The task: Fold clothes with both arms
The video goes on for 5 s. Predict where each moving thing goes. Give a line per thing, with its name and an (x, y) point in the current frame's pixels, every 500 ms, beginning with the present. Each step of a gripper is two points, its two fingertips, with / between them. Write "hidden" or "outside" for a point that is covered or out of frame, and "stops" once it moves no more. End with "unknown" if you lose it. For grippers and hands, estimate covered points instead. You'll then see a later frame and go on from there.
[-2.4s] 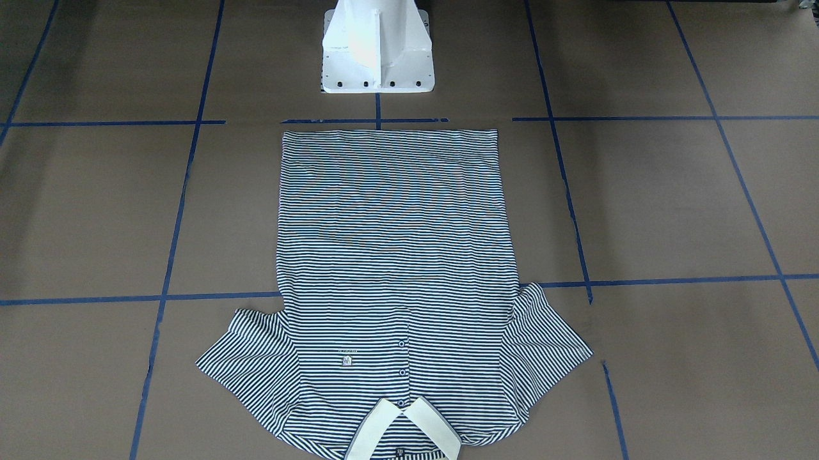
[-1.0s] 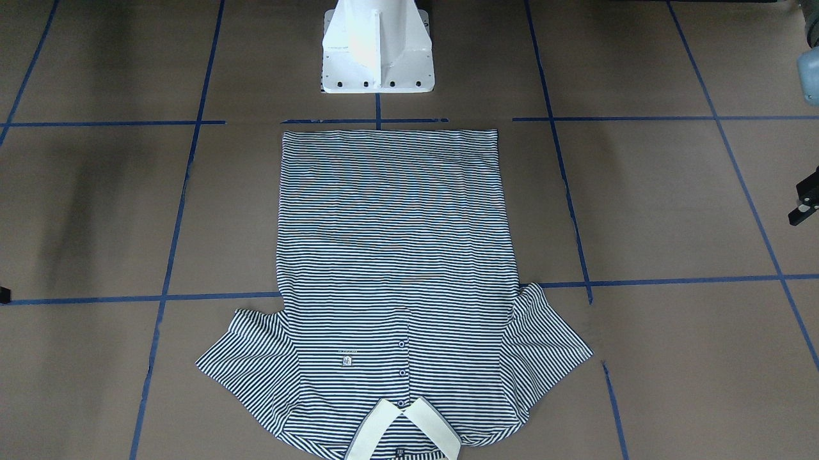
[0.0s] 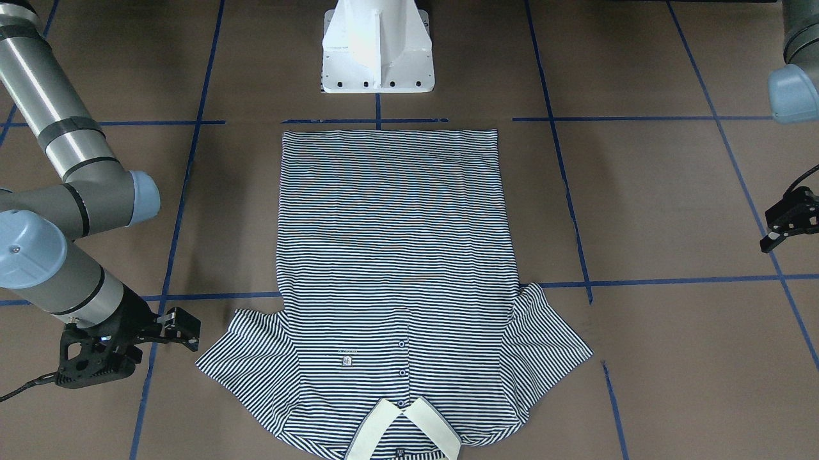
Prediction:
robot's left gripper: outside/(766, 249) outside/(764, 248) outside/(764, 248) outside/(764, 246) outside/(764, 246) outside/(764, 246) outside/(765, 246) outside/(766, 246) (817, 272)/(753, 253) (713, 280)/(659, 273) (631, 305)/(582, 306)
robot's right gripper: (195, 349)/(143, 361) (223, 352)/(171, 363) (226, 356)/(178, 365) (224, 359)/(189, 366) (209, 363)/(207, 363) (222, 359)/(221, 359) (284, 342)/(282, 342) (339, 361)/(336, 361) (363, 349)/(318, 358) (325, 282)/(267, 285) (243, 222)/(181, 229)

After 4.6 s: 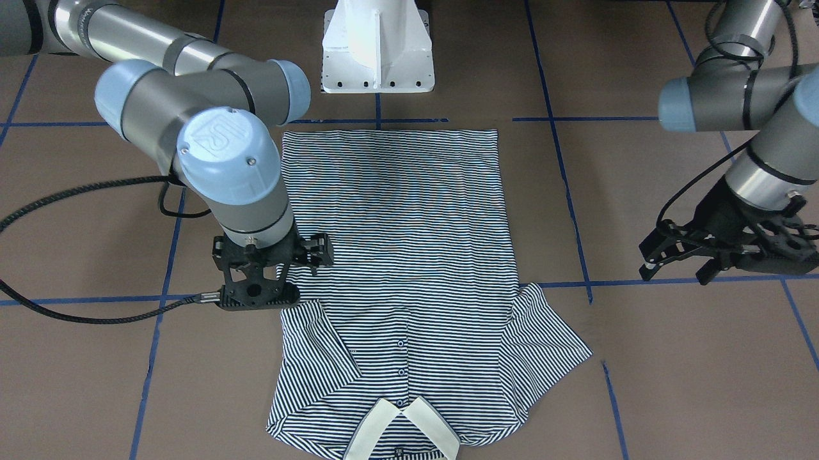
robot's left gripper: (698, 282)/(645, 277) (626, 310)/(577, 311) (608, 348)/(561, 351) (609, 353)/(564, 356) (603, 353)/(561, 356) (588, 357)/(566, 358) (579, 358)/(566, 359) (568, 356)/(567, 356) (523, 352)/(522, 352) (451, 360)/(450, 360) (447, 357)/(427, 360)
robot's right gripper: (313, 272)/(254, 275) (237, 219)/(176, 226) (233, 214)/(173, 219) (238, 211)/(179, 217) (240, 211)/(181, 217) (238, 213)/(179, 219) (237, 216)/(178, 221) (237, 217)/(178, 222) stops

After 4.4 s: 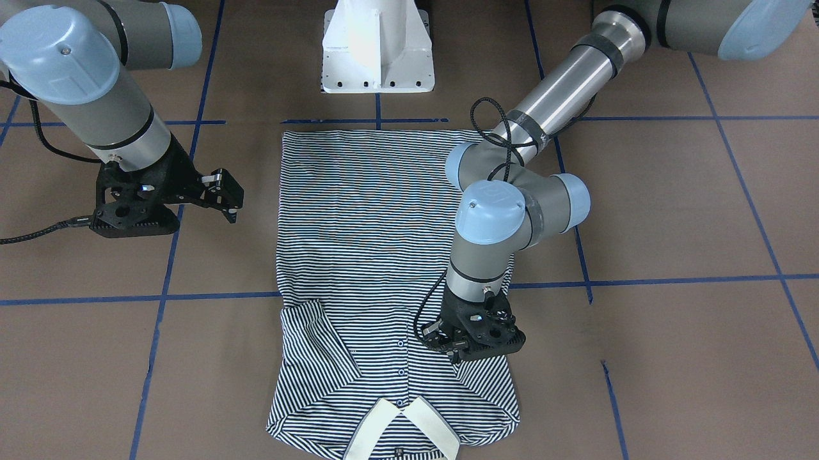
robot's left gripper: (455, 359)/(454, 360) (445, 358)/(430, 360) (477, 326)/(427, 328) (535, 231)/(484, 223) (566, 181)/(514, 169) (563, 177)/(511, 165) (561, 174)/(509, 161) (562, 174)/(510, 161) (563, 175)/(510, 162) (558, 169)/(510, 164) (514, 142)/(477, 150)
robot's right gripper: (233, 219)/(174, 223) (231, 220)/(172, 224) (244, 214)/(187, 217) (285, 183)/(238, 182) (309, 146)/(268, 144) (315, 142)/(275, 139) (313, 142)/(275, 138) (304, 144)/(284, 142) (295, 143)/(293, 143) (297, 133)/(296, 133) (296, 130)/(295, 130)

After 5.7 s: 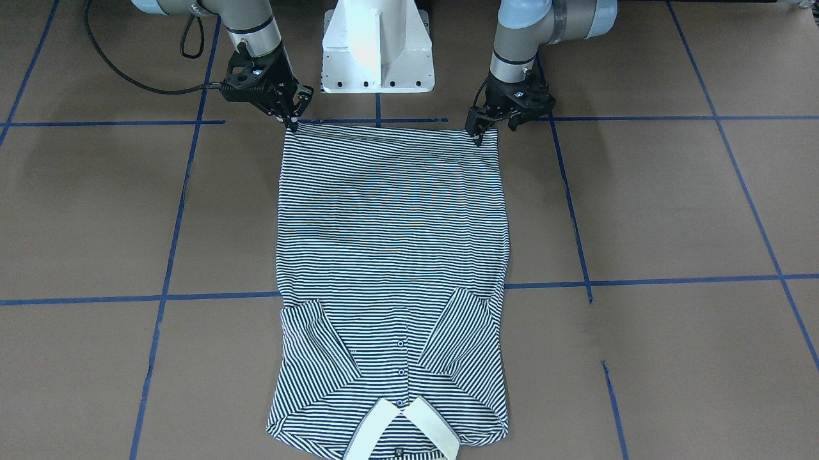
striped polo shirt: (390, 299) (390, 299) (390, 299) (390, 298) (390, 296) (383, 245) (381, 232) (381, 248) (382, 265) (383, 273) (383, 277)
robot's left gripper: (510, 131)/(477, 145) (508, 129)/(476, 143) (503, 131)/(478, 141) (487, 137)/(487, 137) (485, 124)/(484, 124) (472, 78)/(472, 78) (469, 45)/(468, 45) (483, 76)/(482, 76) (504, 144)/(503, 144) (517, 218)/(516, 218) (530, 285)/(529, 286)
robot's right gripper: (295, 131)/(293, 131) (295, 132)/(293, 132) (294, 132)/(293, 132) (293, 132)/(292, 132) (289, 125)/(287, 125) (277, 83)/(276, 83) (276, 61)/(275, 61) (277, 116)/(275, 116) (267, 198)/(266, 198) (267, 279)/(266, 279) (264, 331)/(263, 331)

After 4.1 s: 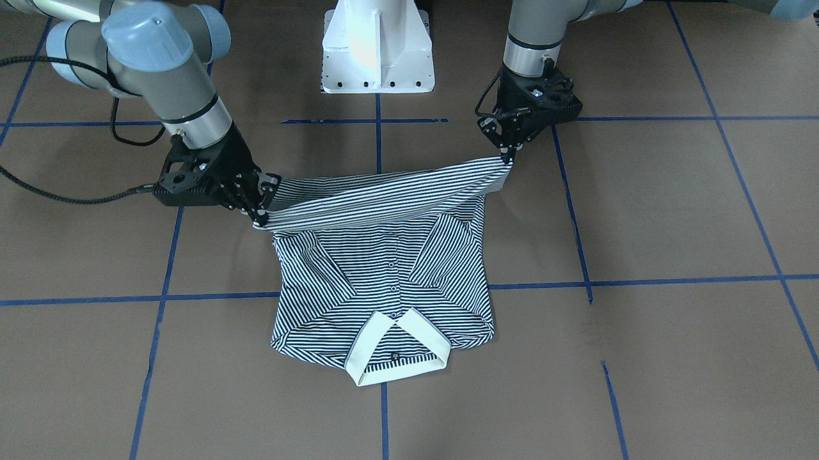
striped polo shirt: (383, 270) (383, 274) (384, 279) (384, 282) (385, 282) (385, 282) (385, 282) (385, 282) (385, 282) (385, 282) (366, 264)
robot's left gripper: (507, 161)/(506, 161) (521, 242)/(520, 242) (533, 294)/(533, 294) (526, 304)/(525, 305) (529, 303)/(516, 308) (553, 298)/(512, 312) (545, 267)/(499, 279) (542, 255)/(496, 266) stops
robot's right gripper: (265, 223)/(264, 223) (268, 297)/(267, 297) (262, 336)/(260, 336) (265, 341)/(263, 341) (267, 340)/(261, 339) (276, 322)/(233, 321) (282, 258)/(239, 257) (296, 220)/(254, 219) (295, 220)/(258, 219) (277, 220)/(274, 220) (262, 194)/(262, 194)

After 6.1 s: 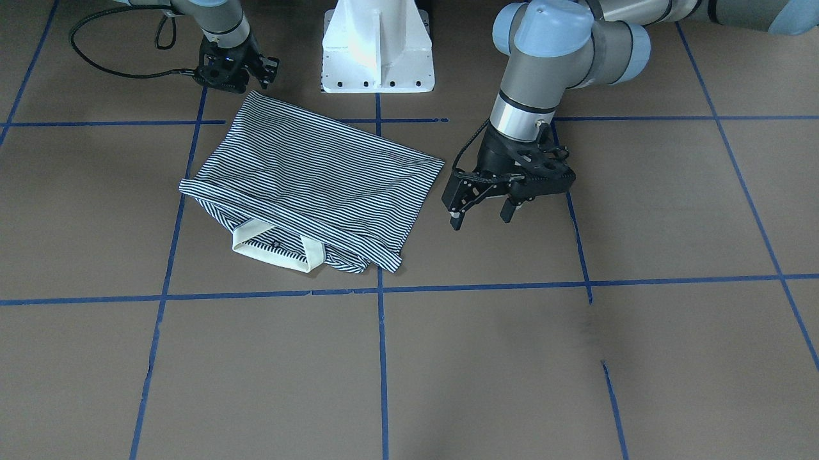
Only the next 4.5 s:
striped polo shirt: (311, 187) (311, 187) (311, 187) (311, 187) (311, 187) (321, 192) (345, 205) (366, 218) (375, 234) (384, 251)
robot's left gripper: (503, 222)/(457, 228) (461, 175)/(423, 186) (451, 156)/(418, 171) (449, 158)/(420, 172) (445, 166)/(428, 174) (436, 170)/(435, 170) (462, 201)/(461, 201) (489, 266)/(488, 266) (469, 335)/(468, 336) (465, 361)/(459, 362)
robot's right gripper: (265, 87)/(250, 84) (286, 119)/(242, 116) (280, 139)/(234, 141) (281, 140)/(235, 142) (281, 140)/(234, 142) (279, 143)/(233, 144) (278, 145)/(232, 146) (278, 149)/(232, 150) (278, 153)/(231, 153) (280, 156)/(234, 156)

